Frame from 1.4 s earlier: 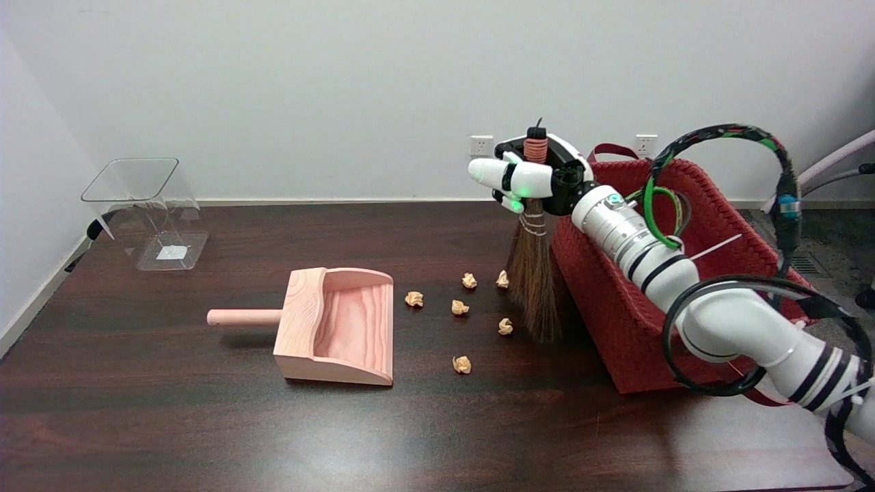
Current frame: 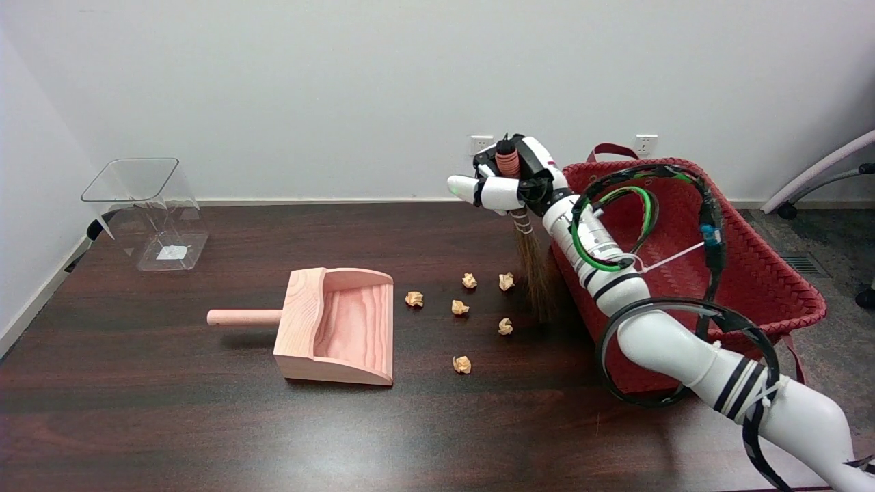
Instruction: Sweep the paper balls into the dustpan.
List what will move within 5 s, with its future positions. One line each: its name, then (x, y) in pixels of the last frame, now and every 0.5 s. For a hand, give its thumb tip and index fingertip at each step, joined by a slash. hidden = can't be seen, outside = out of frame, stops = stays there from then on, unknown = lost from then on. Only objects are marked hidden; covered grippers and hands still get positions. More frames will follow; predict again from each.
brown straw hand broom: (528, 239) (496, 255) (464, 271) (423, 276) (386, 270) (385, 256) (404, 238) (423, 220) (499, 243) (561, 314) (566, 344)
crumpled tan paper ball: (414, 298) (414, 298) (414, 298) (396, 309) (355, 316) (333, 317) (329, 319) stops
crumpled tan paper ball: (469, 280) (458, 284) (448, 288) (406, 301) hidden hidden hidden (346, 332) stops
crumpled tan paper ball: (506, 280) (482, 292) (457, 304) (413, 318) (375, 325) (362, 327) stops
crumpled tan paper ball: (459, 307) (453, 309) (446, 311) (411, 329) hidden hidden hidden (338, 348) stops
crumpled tan paper ball: (505, 327) (482, 335) (459, 343) (414, 350) hidden hidden hidden (351, 346) stops
crumpled tan paper ball: (462, 365) (457, 366) (451, 367) (436, 372) stops
white and black robot hand: (453, 184)/(483, 172) (425, 192)/(455, 196) (398, 199)/(427, 221) (357, 196)/(387, 224) (315, 191)/(347, 220) (306, 183)/(338, 203) (317, 175)/(348, 176) (327, 166)/(358, 149) (417, 180)/(447, 167) (499, 225)/(529, 250) (505, 251)/(535, 276)

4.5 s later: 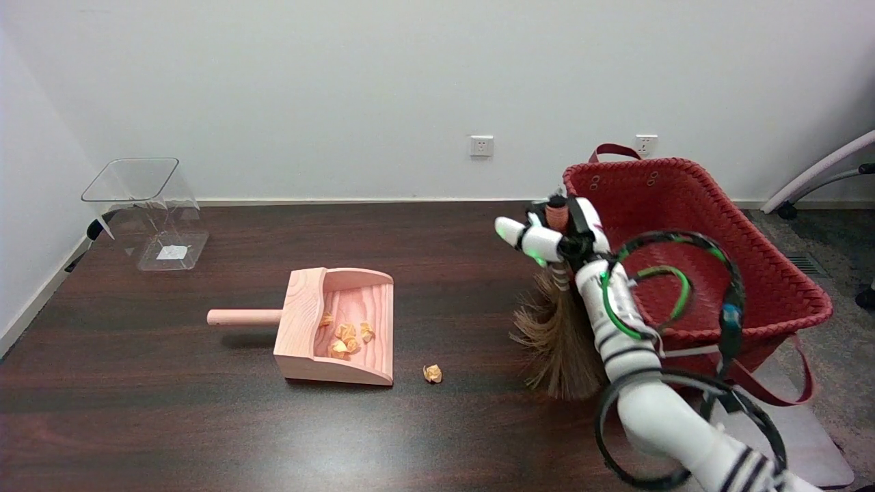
brown straw hand broom: (561, 314) (566, 344) (540, 350) (508, 355) (473, 358) (445, 344) (425, 326) (402, 315) (384, 307) (362, 295) (364, 280)
crumpled tan paper ball: (346, 332) (346, 332) (346, 332) (346, 332) (346, 332) (346, 332) (346, 332) (346, 332) (346, 332) (334, 333) (320, 333)
crumpled tan paper ball: (432, 373) (432, 373) (432, 373) (432, 373) (432, 373) (432, 373) hidden hidden hidden hidden (347, 358)
white and black robot hand: (499, 225)/(529, 250) (505, 251)/(535, 276) (465, 258)/(496, 286) (431, 262)/(462, 292) (401, 263)/(430, 296) (378, 248)/(406, 283) (361, 230)/(390, 265) (341, 219)/(367, 254) (330, 207)/(350, 244) (316, 193)/(332, 234) (309, 184)/(331, 226)

